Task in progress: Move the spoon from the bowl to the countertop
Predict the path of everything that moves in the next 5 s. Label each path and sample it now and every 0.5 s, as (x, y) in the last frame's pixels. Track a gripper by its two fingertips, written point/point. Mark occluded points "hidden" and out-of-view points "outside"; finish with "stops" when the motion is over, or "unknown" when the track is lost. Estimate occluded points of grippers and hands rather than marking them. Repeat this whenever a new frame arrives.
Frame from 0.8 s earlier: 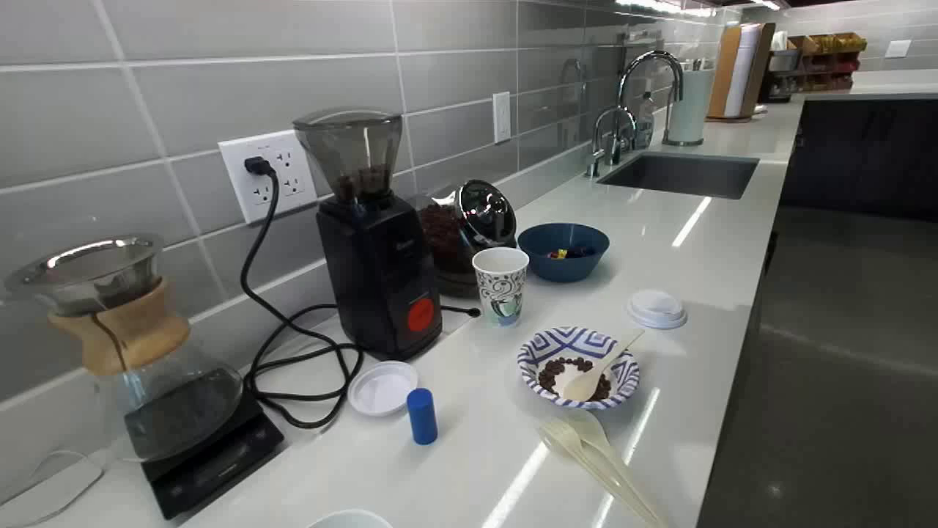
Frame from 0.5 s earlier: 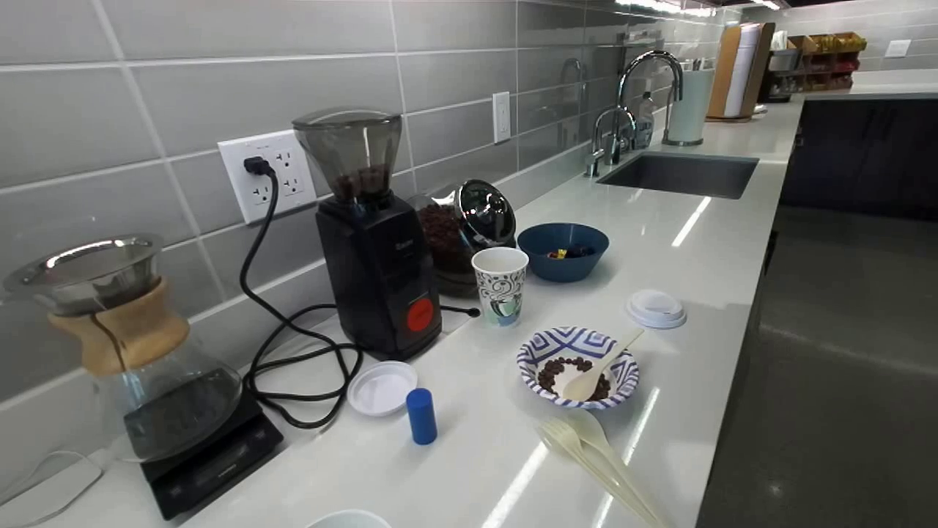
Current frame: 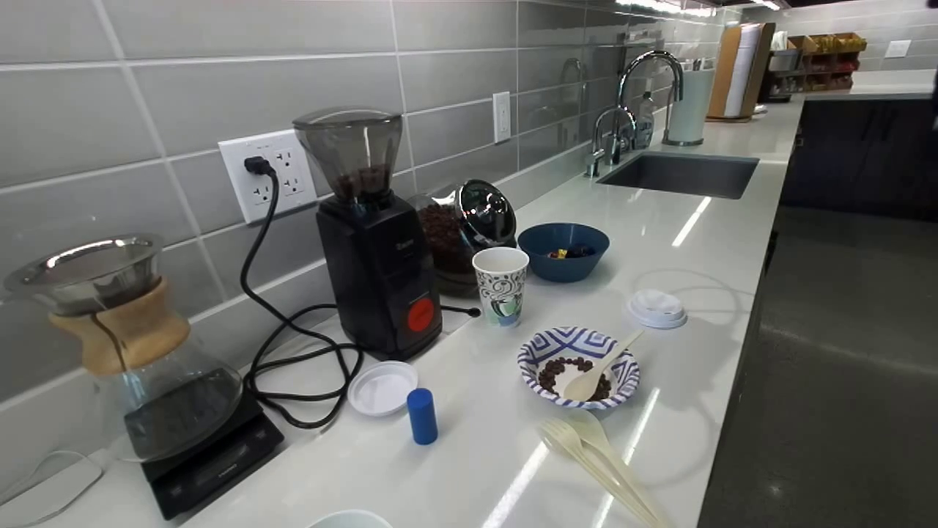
gripper: outside (812, 196)/(828, 231) (792, 224)/(822, 264) (738, 236)/(771, 278) (616, 279)/(645, 324) (593, 294)/(622, 339) (604, 307)/(636, 352) (606, 337)/(632, 369) (606, 348)/(629, 374) (599, 343)/(623, 371) (597, 356)/(617, 379)

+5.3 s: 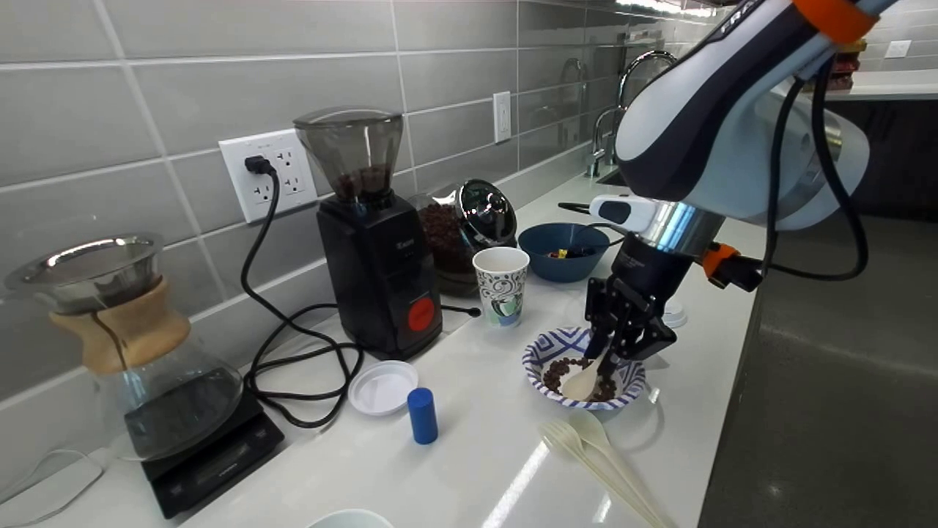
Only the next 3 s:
cream plastic spoon: (594, 368) (592, 329) (627, 290) (638, 303) (626, 324) (625, 331) (623, 339)
gripper: (592, 357)/(605, 372) (591, 323)/(595, 329) (630, 288)/(631, 293) (638, 300)/(638, 305) (625, 321)/(623, 325) (621, 329)/(616, 338) (632, 300)/(626, 329)

